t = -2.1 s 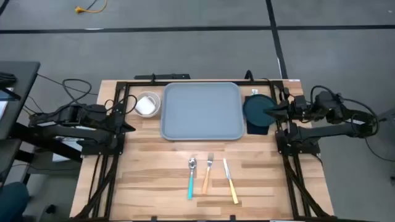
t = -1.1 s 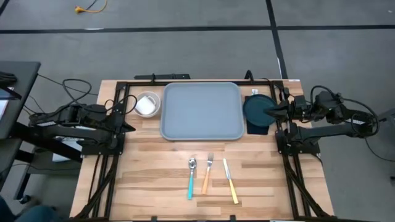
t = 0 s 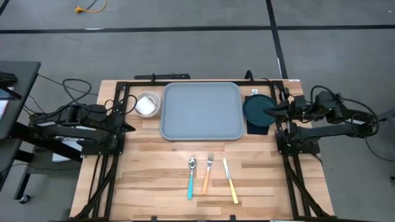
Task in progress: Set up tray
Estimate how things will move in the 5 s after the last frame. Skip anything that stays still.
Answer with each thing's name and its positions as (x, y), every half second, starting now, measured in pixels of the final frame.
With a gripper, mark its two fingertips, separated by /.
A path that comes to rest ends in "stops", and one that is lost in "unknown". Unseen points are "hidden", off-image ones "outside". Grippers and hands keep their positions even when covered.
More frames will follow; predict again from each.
robot's left gripper: (136, 130)/(136, 130) (137, 130)/(137, 130) (143, 120)/(143, 120) (144, 122)/(144, 122) (142, 102)/(142, 102) (145, 98)/(145, 98) (144, 93)/(144, 93) (141, 101)/(143, 103) (137, 97)/(140, 99) stops
robot's right gripper: (263, 111)/(263, 111) (263, 111)/(263, 111) (263, 111)/(263, 111) (264, 104)/(264, 104) (253, 105)/(253, 105) (223, 131)/(223, 131) (208, 137)/(208, 137) (200, 133)/(200, 133) stops

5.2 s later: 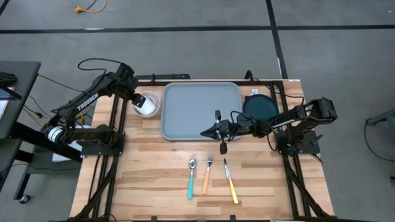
white mug: (146, 105) (146, 105) (146, 105) (146, 106) (146, 105) (145, 103) (147, 94) (157, 88) (169, 89) stops
robot's left gripper: (136, 98)/(141, 101) (138, 99)/(143, 102) (141, 102)/(145, 104) (143, 103)/(146, 106) (145, 104)/(146, 105) (145, 104)/(145, 104) (150, 96)/(150, 96) (159, 91)/(159, 91) (172, 91)/(172, 91) stops

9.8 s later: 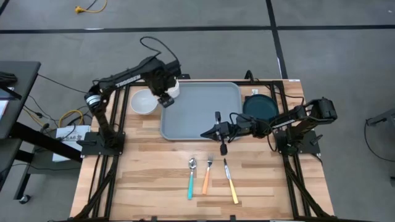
robot's left gripper: (158, 97)/(162, 103) (148, 108)/(153, 114) (148, 110)/(152, 115) (147, 110)/(150, 116) (146, 110)/(150, 116) (152, 106)/(156, 112) (172, 111)/(173, 119) (172, 122)/(172, 130) (172, 125)/(172, 133) stops
robot's right gripper: (200, 136)/(200, 136) (201, 142)/(201, 142) (201, 141)/(201, 141) (201, 141)/(201, 141) (201, 142)/(201, 142) (201, 141)/(201, 141) (207, 126)/(207, 126) (234, 119)/(234, 118) (247, 121)/(250, 117) stops

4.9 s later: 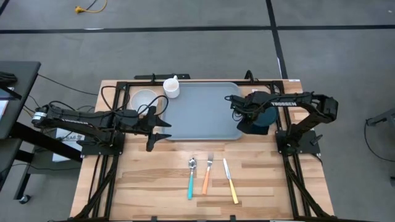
dark teal plate: (260, 110) (260, 110) (260, 110) (260, 110) (260, 110) (261, 107) (247, 103) (216, 103) (190, 105) stops
robot's right gripper: (247, 122)/(249, 118) (247, 122)/(250, 118) (251, 125)/(254, 121) (252, 125)/(253, 122) (253, 124)/(253, 123) (253, 122)/(253, 122) (242, 115)/(242, 115) (211, 113)/(211, 113) (193, 121)/(193, 121) (193, 124)/(193, 124) (190, 124)/(190, 124)

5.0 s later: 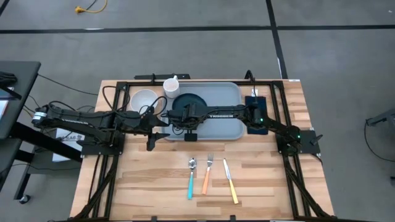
robot's left gripper: (170, 126)/(170, 134) (170, 126)/(170, 134) (170, 126)/(170, 134) (171, 126)/(171, 135) (171, 128)/(172, 136) (152, 115)/(157, 121) (145, 112)/(150, 118) (148, 109)/(152, 115) stops
robot's right gripper: (190, 124)/(190, 124) (190, 125)/(190, 124) (191, 126)/(191, 123) (201, 121)/(201, 118) (206, 111)/(207, 108) (214, 122)/(215, 119) (204, 133)/(205, 130) (203, 137)/(203, 134) stops

